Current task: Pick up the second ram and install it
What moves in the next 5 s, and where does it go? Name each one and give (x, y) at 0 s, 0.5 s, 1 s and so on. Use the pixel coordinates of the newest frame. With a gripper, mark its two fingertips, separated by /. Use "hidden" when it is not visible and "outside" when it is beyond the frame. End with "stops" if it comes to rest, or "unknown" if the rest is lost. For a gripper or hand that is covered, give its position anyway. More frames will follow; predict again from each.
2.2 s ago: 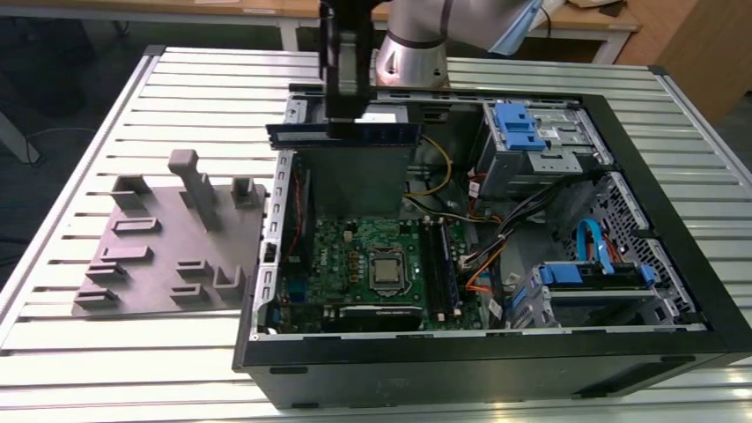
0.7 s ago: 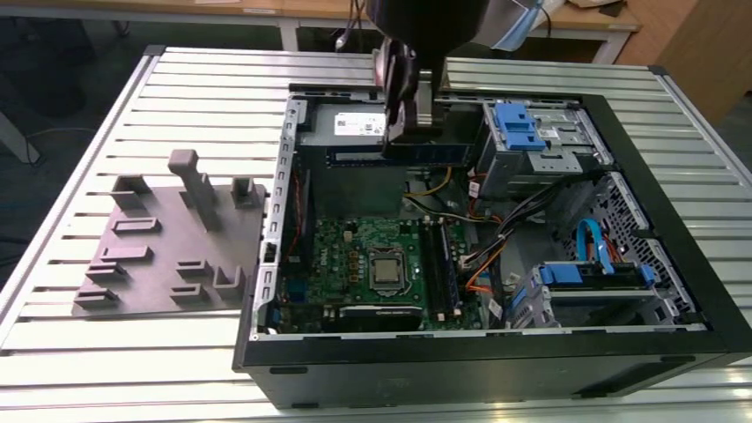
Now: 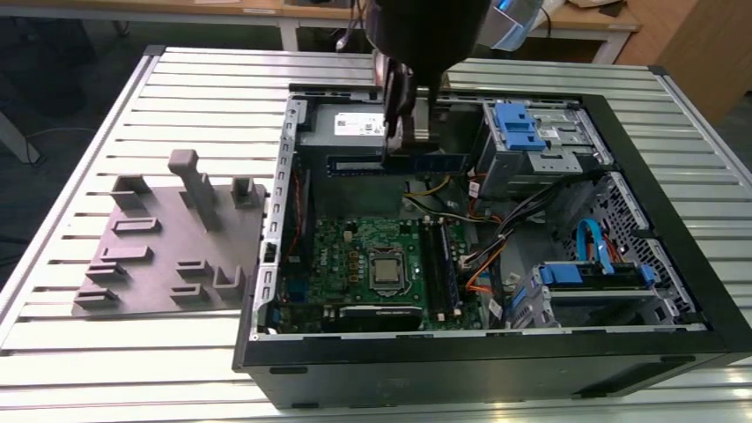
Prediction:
blue RAM stick: (397, 165) (396, 170) (395, 176) (394, 182) (393, 188) (392, 193) (391, 198) (390, 203) (390, 209) (396, 218) (402, 227)
gripper: (392, 161)/(393, 163) (392, 167)/(392, 170) (391, 173)/(391, 176) (390, 179)/(391, 181) (390, 185)/(390, 187) (389, 190)/(389, 192) (388, 195)/(389, 198) (388, 201)/(388, 203) (387, 206)/(388, 209) (393, 214)/(393, 216) (397, 230)/(397, 232)

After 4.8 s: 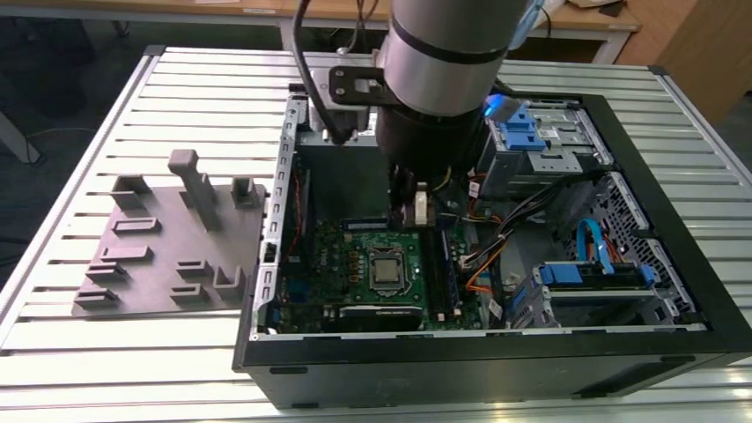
blue RAM stick: (399, 223) (406, 232) (412, 241) stops
gripper: (396, 221)/(396, 224) (399, 238)/(399, 241) (409, 241)/(409, 243) stops

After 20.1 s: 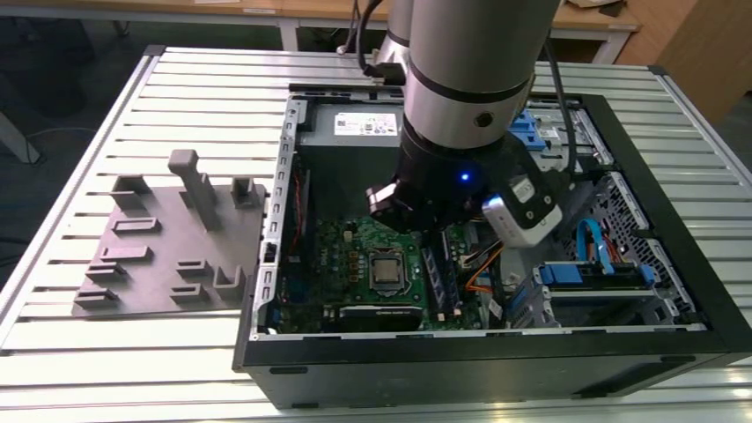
blue RAM stick: (429, 247) (430, 247) (430, 247) (431, 247) (431, 248) (432, 249) (436, 252) (438, 254) stops

